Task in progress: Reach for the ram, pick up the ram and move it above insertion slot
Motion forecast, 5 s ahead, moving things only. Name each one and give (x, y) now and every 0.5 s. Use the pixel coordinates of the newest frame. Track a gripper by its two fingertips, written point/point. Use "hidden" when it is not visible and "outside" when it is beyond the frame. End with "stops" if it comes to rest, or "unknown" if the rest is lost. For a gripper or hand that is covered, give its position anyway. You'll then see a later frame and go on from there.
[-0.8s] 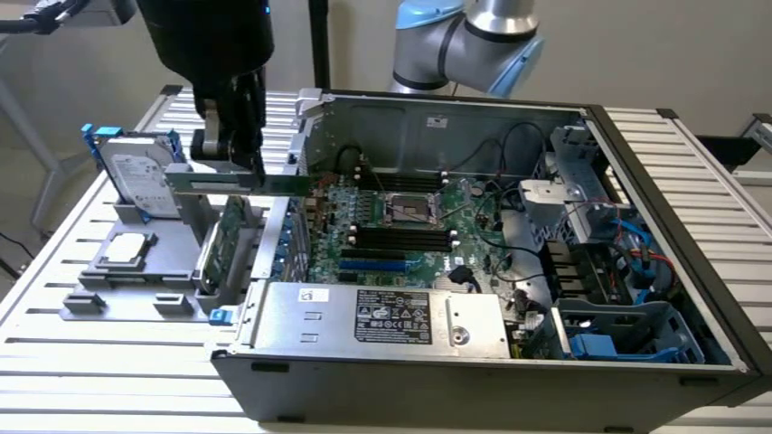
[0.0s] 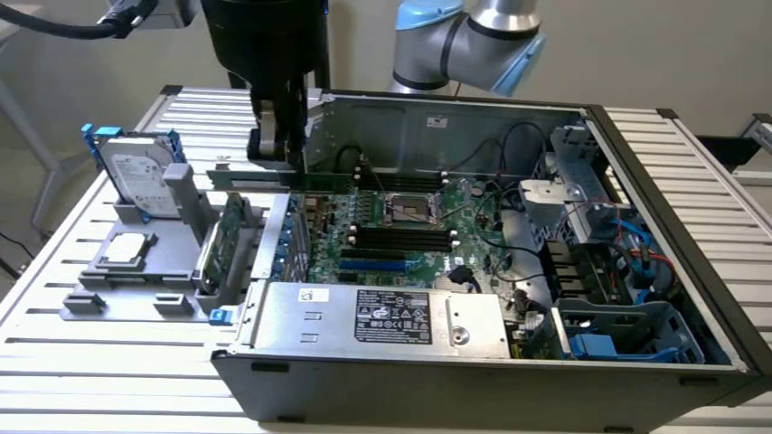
green RAM stick: (279, 181) (304, 179) (330, 178) (355, 177) (369, 171) (376, 161) (382, 152) (388, 143) (395, 138) (401, 138) (408, 139)
gripper: (294, 179)/(294, 181) (319, 178)/(319, 180) (344, 177)/(344, 179) (368, 176)/(368, 178) (386, 171)/(386, 173) (394, 162)/(395, 164) (400, 151)/(400, 153) (403, 141)/(404, 143) (408, 136)/(409, 137) (415, 136)/(415, 138) (422, 137)/(422, 139)

